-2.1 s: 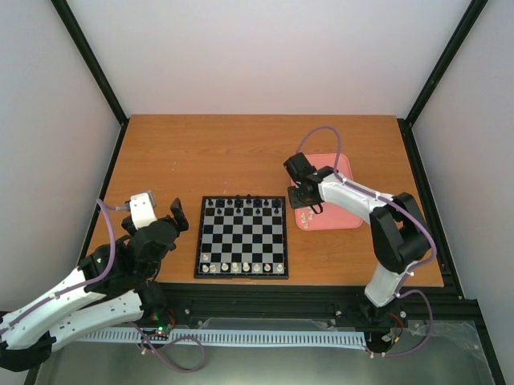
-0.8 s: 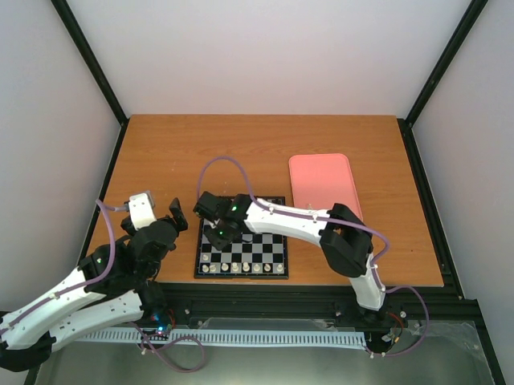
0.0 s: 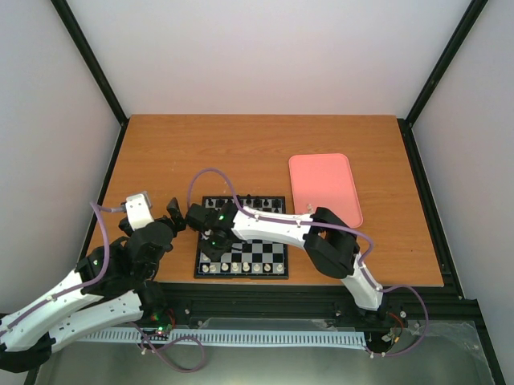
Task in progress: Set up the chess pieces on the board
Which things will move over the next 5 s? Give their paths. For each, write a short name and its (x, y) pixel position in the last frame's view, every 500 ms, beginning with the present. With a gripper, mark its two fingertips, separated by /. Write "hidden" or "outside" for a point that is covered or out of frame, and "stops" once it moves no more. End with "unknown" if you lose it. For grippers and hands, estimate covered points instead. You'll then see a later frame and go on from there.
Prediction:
robot's right gripper: (212, 252)/(216, 249) (212, 255)/(216, 252) (211, 257)/(218, 251) (209, 259)/(219, 248) (209, 251)/(223, 237) (239, 216)/(261, 203) (289, 199)/(309, 194) (301, 202)/(317, 199) (302, 205)/(315, 203) (305, 205)/(314, 203) (306, 203)/(312, 202)

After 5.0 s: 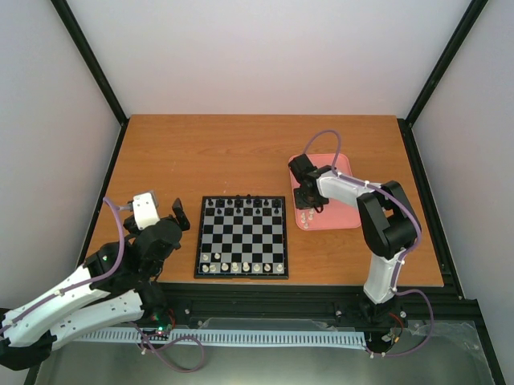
robot's right gripper: (306, 203)/(312, 202) (305, 192)/(310, 191) (261, 215)/(266, 212) (227, 239)/(232, 235) (221, 254)/(225, 250) (221, 256)/(226, 252) (222, 256)/(226, 252) (223, 257)/(227, 253) (222, 257)/(227, 252) (221, 256)/(230, 247) (220, 245)/(234, 232)

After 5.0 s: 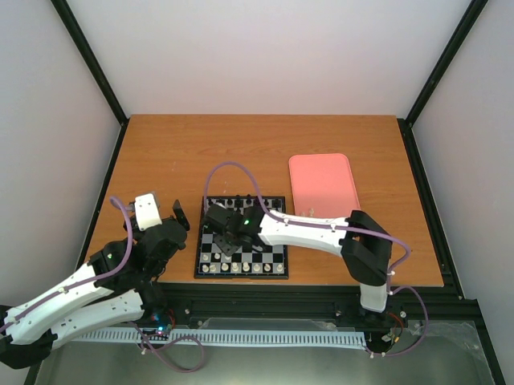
robot's right gripper: (221, 243)/(236, 230) (286, 203)/(306, 197) (304, 208)/(322, 205) (306, 208)/(319, 207) (306, 209)/(317, 208) (310, 208)/(315, 208) (303, 194)/(308, 193) (255, 227)/(260, 225) (234, 248)/(238, 245) (233, 254)/(237, 250) (232, 257)/(237, 253)

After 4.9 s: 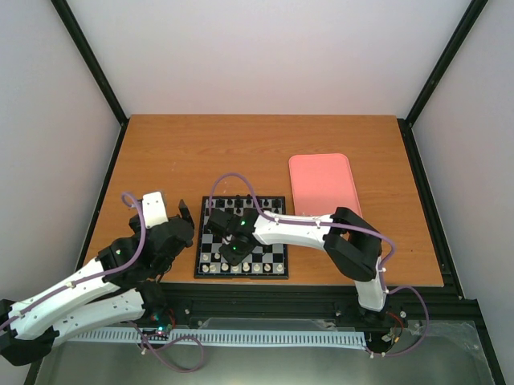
white pawn: hidden hidden hidden hidden hidden hidden (310, 217) hidden hidden hidden (324, 221)
robot's right gripper: (232, 257)/(236, 253) (231, 257)/(236, 253) (230, 258)/(238, 251) (229, 253)/(238, 245) (228, 241)/(240, 230) (270, 216)/(298, 203) (298, 201)/(321, 196) (305, 210)/(322, 207) (306, 211)/(320, 210) (308, 214)/(315, 213) (313, 205)/(320, 204)

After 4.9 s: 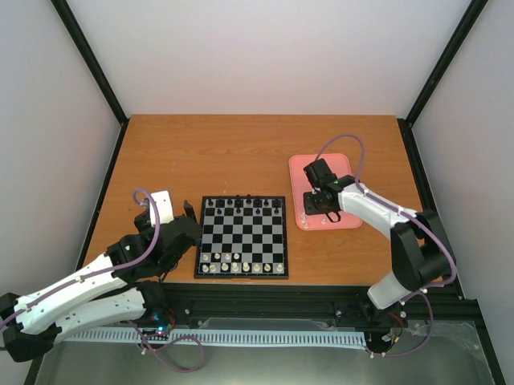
robot's right gripper: (313, 206)/(318, 206) (317, 221)/(331, 220) (319, 222)/(331, 222) (321, 220)/(326, 220) (319, 209)/(324, 208) (279, 223)/(285, 221) (250, 246)/(254, 243) (244, 249)/(248, 245) (244, 254)/(248, 251) stops

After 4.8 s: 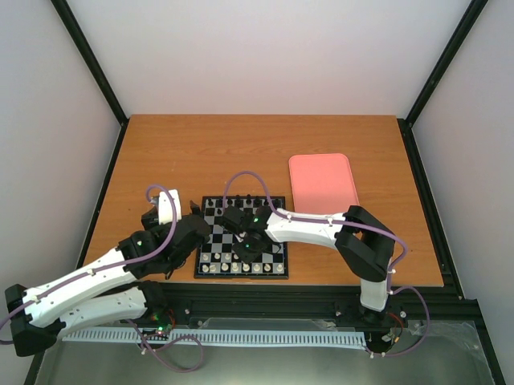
robot's right gripper: (244, 256)/(250, 251) (243, 257)/(251, 251) (242, 258)/(250, 251) (241, 253)/(251, 244) (251, 228)/(270, 215) (283, 213)/(316, 202) (296, 219)/(321, 214) (298, 223)/(315, 220) (302, 224)/(313, 222) (304, 224)/(309, 223) (305, 215)/(310, 214)

